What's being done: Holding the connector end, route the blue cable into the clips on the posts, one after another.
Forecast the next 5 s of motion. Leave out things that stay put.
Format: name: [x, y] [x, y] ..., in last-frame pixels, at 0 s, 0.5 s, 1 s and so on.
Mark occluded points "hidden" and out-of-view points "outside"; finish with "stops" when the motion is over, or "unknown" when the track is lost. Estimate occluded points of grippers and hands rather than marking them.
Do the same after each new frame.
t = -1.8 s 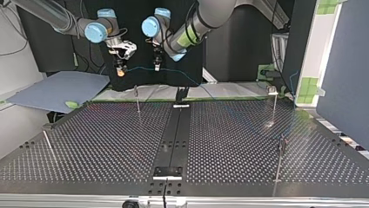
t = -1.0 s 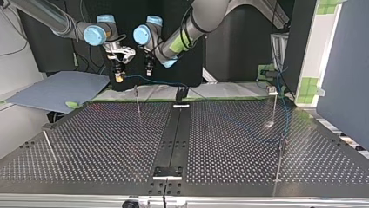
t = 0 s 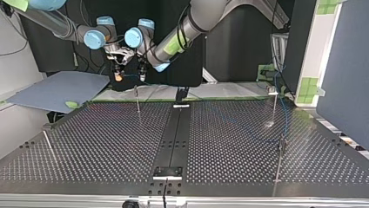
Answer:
robot's left gripper: [143, 79] [140, 75] [140, 71] [146, 72] [141, 74] [141, 82] [148, 90] [150, 92] [151, 88] [152, 87] [152, 84]
robot's right gripper: [120, 76] [116, 77] [115, 78] [113, 80] [113, 80] [114, 80] [115, 80] [115, 80] [114, 80] [115, 79] [113, 84]

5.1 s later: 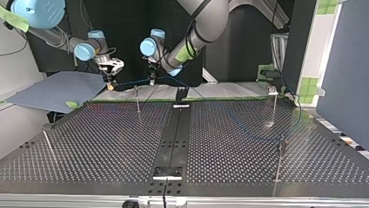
blue cable: [221, 108] [221, 109] [220, 110] [219, 111] [219, 112] [218, 114] [218, 115] [218, 115] [218, 115] [218, 114] [221, 109]
robot's left gripper: [152, 84] [150, 87] [148, 89] [147, 91] [151, 95] [154, 100] [153, 105] [156, 106] [155, 105] [154, 101] [149, 98]
robot's right gripper: [113, 85] [111, 88] [109, 89] [108, 89] [108, 91] [109, 94] [108, 98] stops

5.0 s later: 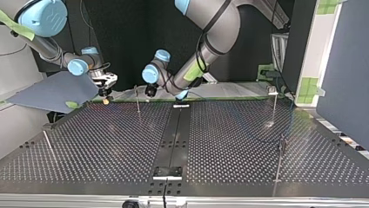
robot's left gripper: [149, 98] [147, 92] [147, 86] [142, 85] [141, 85] [137, 82] [135, 85] [143, 88] [155, 83] [172, 77] [181, 76]

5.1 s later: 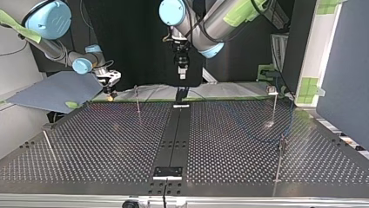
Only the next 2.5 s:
blue cable: [221, 107] [221, 107] [220, 108] [217, 108] [212, 109] [212, 109]
robot's left gripper: [182, 75] [187, 70] [194, 61] [202, 50] stops
robot's right gripper: [113, 96] [113, 96] [110, 95] [104, 98] [99, 104] [98, 104]

